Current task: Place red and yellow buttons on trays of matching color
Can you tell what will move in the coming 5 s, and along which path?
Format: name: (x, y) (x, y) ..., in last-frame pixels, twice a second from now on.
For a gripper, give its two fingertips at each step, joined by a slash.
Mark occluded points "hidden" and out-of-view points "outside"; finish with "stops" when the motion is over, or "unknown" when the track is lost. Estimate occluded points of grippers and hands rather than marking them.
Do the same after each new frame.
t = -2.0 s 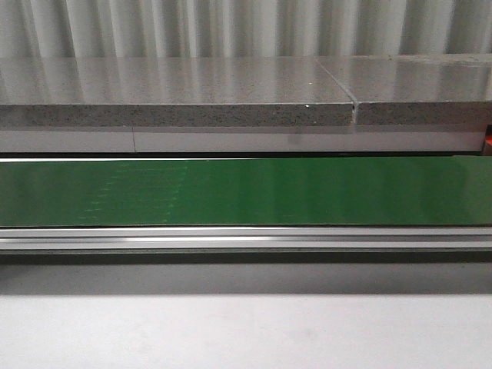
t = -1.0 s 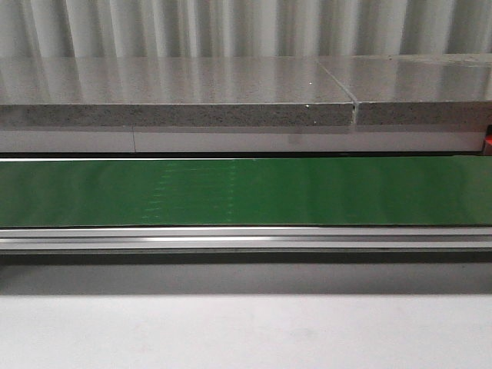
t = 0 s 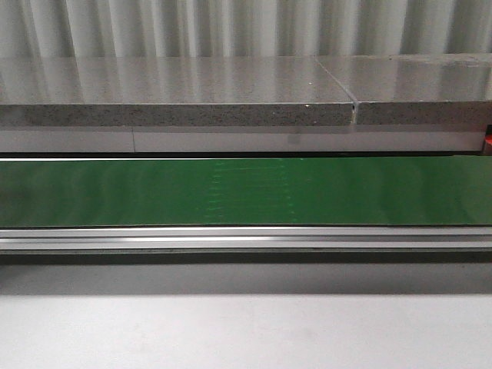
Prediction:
red mushroom push button: hidden hidden hidden (10, 164) (31, 159) (58, 158) (87, 158) (117, 158) (148, 158) (178, 158) (210, 157)

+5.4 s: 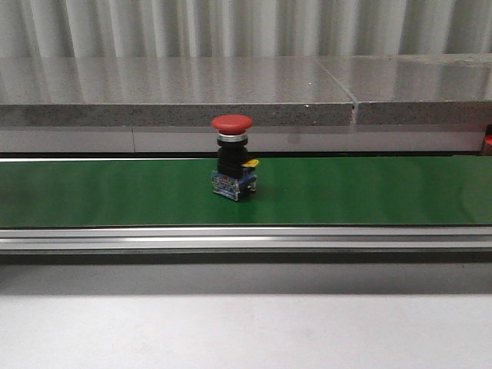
red mushroom push button: (234, 157) (264, 157) (291, 156) (320, 156) (351, 156) (384, 156) (416, 155) (446, 155) (475, 155) (487, 173) hidden
yellow mushroom push button: hidden hidden hidden (2, 165) (13, 162) (35, 158) (65, 157) (93, 157) (122, 157) (151, 156) (180, 156)
black robot gripper: outside outside outside outside outside outside outside outside outside (484, 150)/(490, 150) (490, 138)/(490, 140)

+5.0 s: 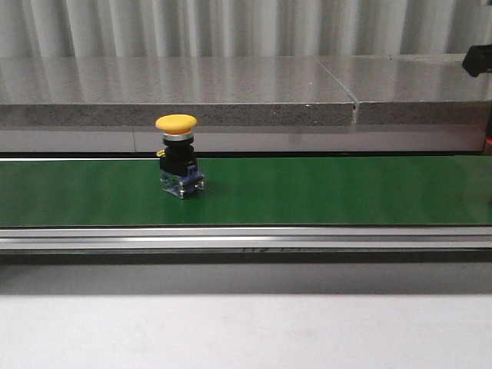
yellow mushroom push button: (180, 156) (208, 155) (238, 155) (266, 155) (295, 155) (324, 155) (355, 154) (387, 154) (417, 154) (440, 156) (464, 151)
black robot gripper: (490, 138)/(490, 140) outside outside outside outside outside outside outside (415, 161)/(468, 147) (421, 158)/(458, 151) (440, 154)/(474, 148)

